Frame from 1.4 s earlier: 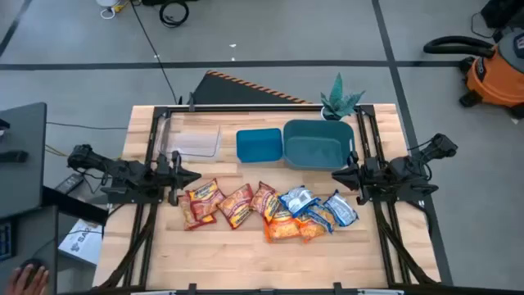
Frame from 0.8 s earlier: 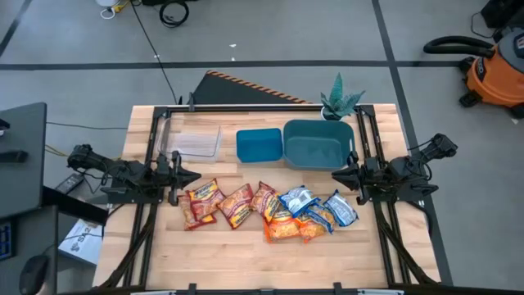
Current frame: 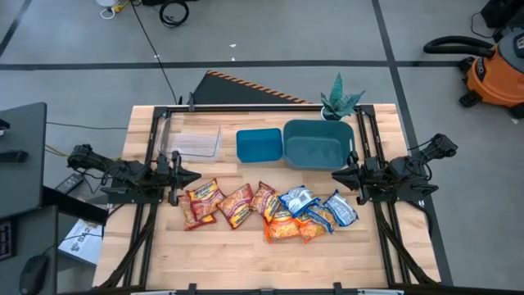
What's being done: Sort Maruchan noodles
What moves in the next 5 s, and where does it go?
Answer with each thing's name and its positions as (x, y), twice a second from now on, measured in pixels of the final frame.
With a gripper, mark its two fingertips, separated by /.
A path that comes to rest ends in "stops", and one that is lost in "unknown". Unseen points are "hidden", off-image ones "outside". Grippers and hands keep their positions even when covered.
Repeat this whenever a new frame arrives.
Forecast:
robot's right gripper: (332, 177)/(332, 174) (332, 176)/(332, 174) (339, 159)/(338, 157) (334, 160)/(334, 158) (322, 197)/(322, 195) (313, 221)/(312, 217) (303, 222)/(300, 210) (306, 212)/(305, 207) (309, 207)/(308, 207) (312, 187)/(312, 187) (318, 151)/(318, 150)

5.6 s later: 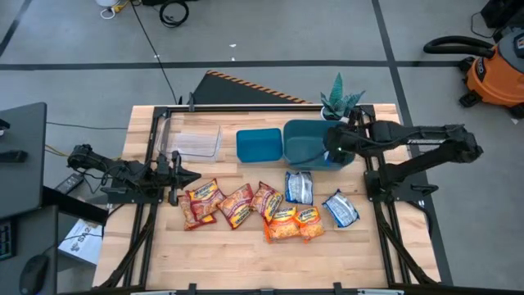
blue Maruchan noodle packet: (341, 209) (341, 209) (341, 209) (341, 209) (341, 209) (341, 209) (341, 209) (337, 206) (332, 175) (315, 153) (314, 141)
robot's right gripper: (332, 131)/(332, 130) (328, 142)/(328, 141) (314, 157)/(315, 150) (319, 193)/(319, 185) (325, 213)/(324, 204) (326, 208)/(325, 197) (326, 206)/(326, 202) (323, 202)/(323, 202) (324, 175)/(324, 175) (310, 144)/(311, 144) (308, 132)/(308, 132)

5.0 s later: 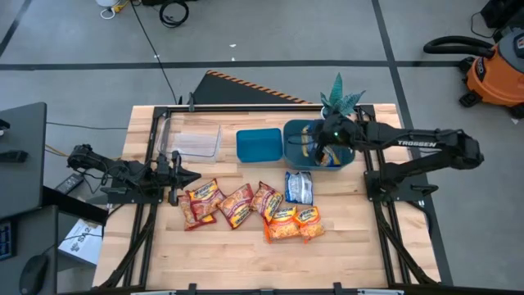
blue Maruchan noodle packet: (314, 141) (324, 149) (327, 150) (330, 151) (332, 151) (332, 152) hidden hidden (332, 153) (332, 153) hidden
robot's right gripper: (308, 132)/(308, 132) (328, 140)/(329, 139) (345, 144)/(349, 137) (327, 153)/(331, 144) (329, 157)/(333, 149) (328, 168)/(332, 161) (329, 162)/(332, 154) (319, 163)/(321, 155) (305, 198)/(304, 189) (287, 208)/(284, 199) (288, 204)/(287, 202)

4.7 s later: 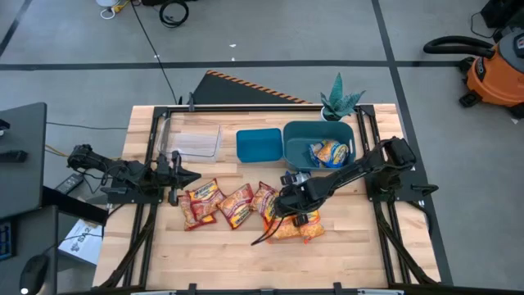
blue Maruchan noodle packet: (299, 188) (305, 177) (311, 167) (315, 153) (301, 143) (308, 145) (312, 148) (307, 151) (302, 154) stops
robot's right gripper: (287, 206)/(285, 197) (290, 201)/(289, 201) (302, 178)/(302, 178) (314, 141)/(314, 141) (298, 126)/(298, 126) (318, 140)/(319, 139) (330, 137)/(333, 131) (311, 150)/(312, 144) (303, 166)/(304, 157) (298, 159)/(299, 149) (307, 162)/(308, 152)

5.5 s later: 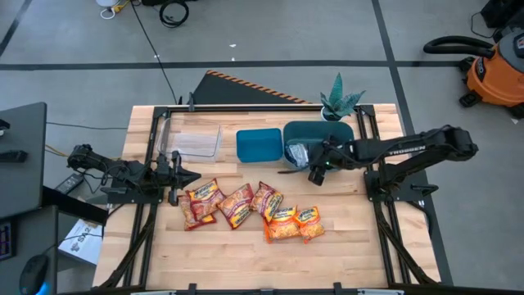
robot's left gripper: (201, 175)/(201, 176) (201, 175)/(201, 176) (201, 173)/(201, 174) (201, 173)/(201, 174) (200, 166)/(200, 167) stops
robot's right gripper: (306, 163)/(310, 154) (295, 151)/(298, 142) (304, 161)/(306, 152) (308, 161)/(311, 153) (301, 170)/(303, 162) (307, 201)/(308, 192) (304, 224)/(306, 215) (302, 239)/(305, 230) (302, 236)/(303, 225) (311, 246)/(311, 233) (310, 250)/(308, 234)

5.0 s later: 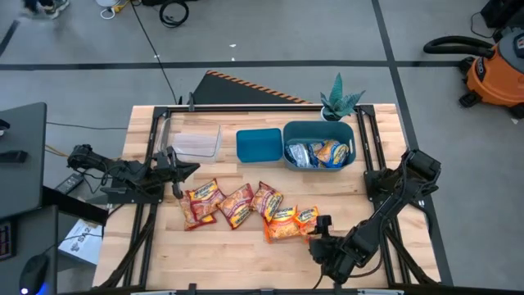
orange Maruchan noodle packet: (309, 225) (309, 225) (309, 224) (309, 223) (309, 222) (309, 220) (309, 216) (304, 208) (279, 181) (262, 163) (250, 151)
robot's right gripper: (310, 250)/(308, 234) (309, 248)/(307, 233) (306, 245)/(304, 231) (307, 245)/(306, 230) (307, 242)/(305, 228) (305, 235)/(303, 226) (301, 228)/(300, 225) (298, 220)/(298, 220) (279, 186)/(279, 186) (256, 149)/(256, 148) (243, 135)/(243, 135)

